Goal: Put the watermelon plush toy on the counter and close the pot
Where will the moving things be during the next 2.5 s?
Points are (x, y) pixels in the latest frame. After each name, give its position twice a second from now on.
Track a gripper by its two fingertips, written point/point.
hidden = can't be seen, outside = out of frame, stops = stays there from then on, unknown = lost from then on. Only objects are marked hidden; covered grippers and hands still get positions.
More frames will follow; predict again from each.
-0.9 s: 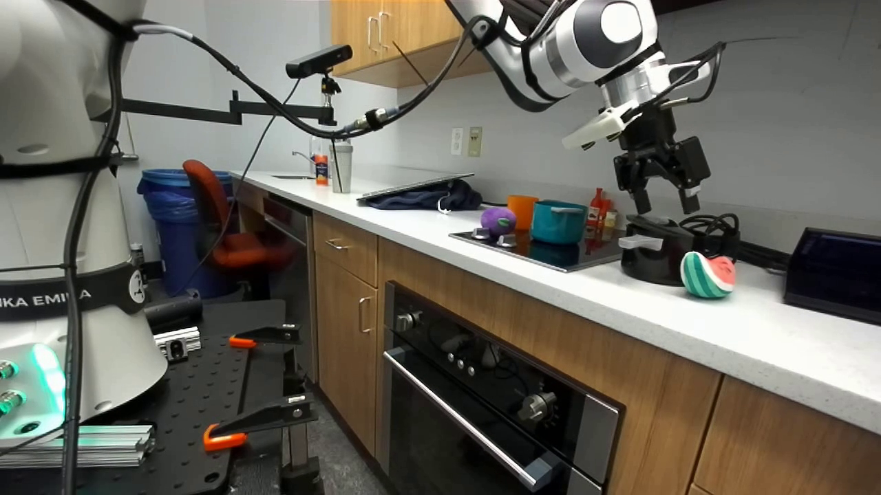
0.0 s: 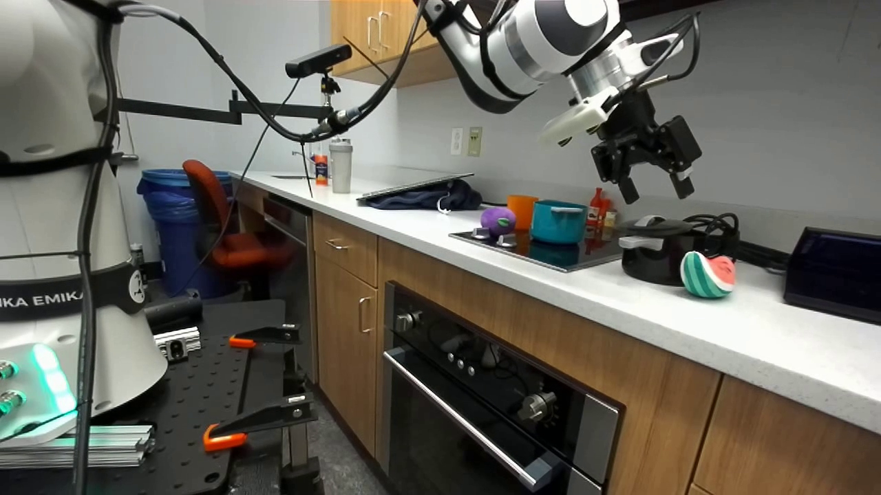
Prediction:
gripper: (685, 196)/(635, 202) (655, 167)/(608, 175) (595, 156)/(554, 164) (548, 130)/(510, 142) (520, 89)/(483, 105) (509, 71)/(472, 88)

